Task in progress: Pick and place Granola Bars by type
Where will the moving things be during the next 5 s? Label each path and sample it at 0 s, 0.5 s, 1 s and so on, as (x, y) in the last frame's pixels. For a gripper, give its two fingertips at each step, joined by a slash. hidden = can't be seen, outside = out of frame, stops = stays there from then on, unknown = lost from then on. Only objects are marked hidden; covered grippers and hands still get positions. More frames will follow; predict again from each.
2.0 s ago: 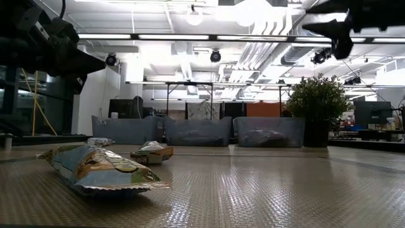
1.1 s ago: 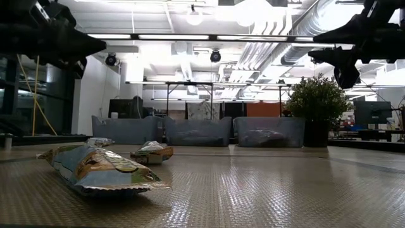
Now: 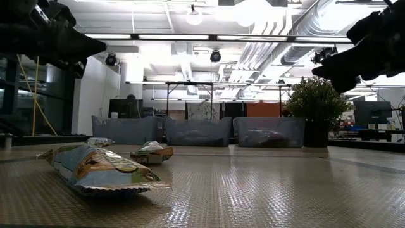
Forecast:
robot's left gripper: (105, 47)/(105, 47) (105, 47)/(105, 47) (96, 20)/(96, 20) outside (71, 19)/(71, 19) (84, 47)/(84, 47) (92, 69)/(103, 69) (98, 96)/(119, 95) (91, 121)/(113, 119) (91, 136)/(113, 136) (87, 143)/(110, 144)
robot's right gripper: (322, 66)/(315, 73) (318, 70)/(317, 71) stops

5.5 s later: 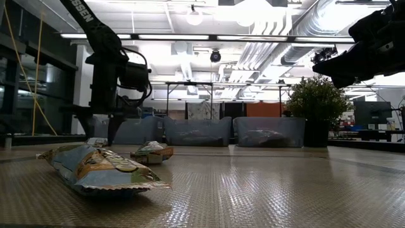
blue and silver granola bar: (100, 142) (100, 142) (100, 142) (98, 141) (99, 138) (129, 119) (161, 72) (165, 8) (160, 24) (138, 74) (131, 90)
robot's left gripper: (91, 143)/(106, 144) (91, 144)/(106, 144) (90, 144)/(105, 144) (91, 144)/(103, 145) (95, 142)/(101, 143) (112, 133)/(117, 131) (176, 69)/(177, 62) outside (164, 19)/(164, 14) (132, 78)/(135, 75) (134, 93)/(137, 90)

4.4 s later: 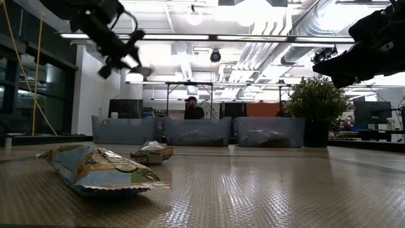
blue and silver granola bar: (140, 71) (130, 87) (131, 102) (129, 108) (130, 115) (132, 123) (134, 131) (136, 139) stops
robot's left gripper: (140, 72)/(143, 69) (132, 87)/(135, 84) (136, 104)/(138, 101) (133, 105)/(135, 102) (139, 114)/(141, 111) (138, 119)/(141, 116) (137, 122)/(144, 113) (155, 98)/(165, 88) (114, 64)/(126, 53) (100, 48)/(107, 30) (99, 47)/(89, 26)

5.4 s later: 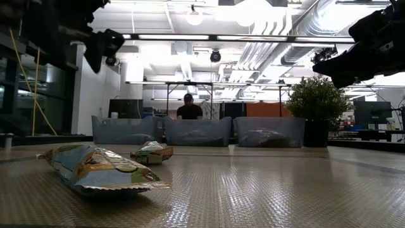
green and brown granola bar: (152, 153) (152, 153) (152, 153) (152, 153) (152, 153) (152, 153) (152, 153) (152, 153) (152, 153) (157, 148) (180, 129)
robot's left gripper: (96, 71)/(66, 65) (128, 91)/(97, 98) (142, 114)/(108, 123) (166, 115)/(134, 127) (169, 115)/(138, 118) (165, 125)/(133, 127) (165, 138)/(131, 139) (163, 152)/(129, 153) (156, 158)/(126, 159) (148, 158)/(137, 158) (170, 129)/(163, 130)

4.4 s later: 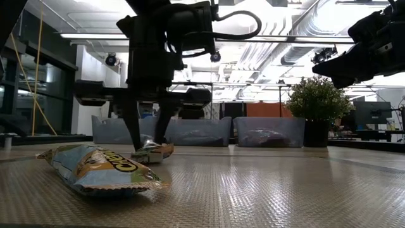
green and brown granola bar: (153, 152) (175, 133) (197, 69) (196, 18) (181, 5) (166, 12) (153, 38) (136, 73) (125, 100) (119, 120) (118, 128)
robot's left gripper: (148, 159)/(135, 160) (166, 136)/(158, 137) (186, 86)/(180, 86) (198, 24)/(194, 21) outside (173, 4)/(172, 1) (157, 29)/(157, 27) (132, 76)/(134, 75) (118, 104)/(118, 105) (113, 118)/(112, 119) (120, 124)/(119, 125)

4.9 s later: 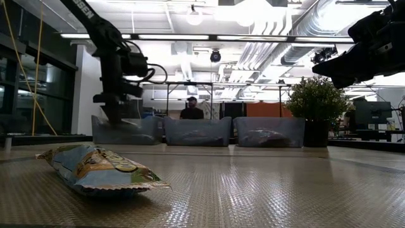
green and brown granola bar: (118, 127) (118, 132) (118, 137) stops
robot's left gripper: (118, 123)/(117, 124) (124, 125)/(122, 126) (130, 110)/(128, 113) (147, 76)/(147, 75) (150, 43)/(149, 37) (132, 11)/(129, 0) outside (106, 7)/outside outside (107, 26)/(84, 6) (120, 19)/(90, 7)

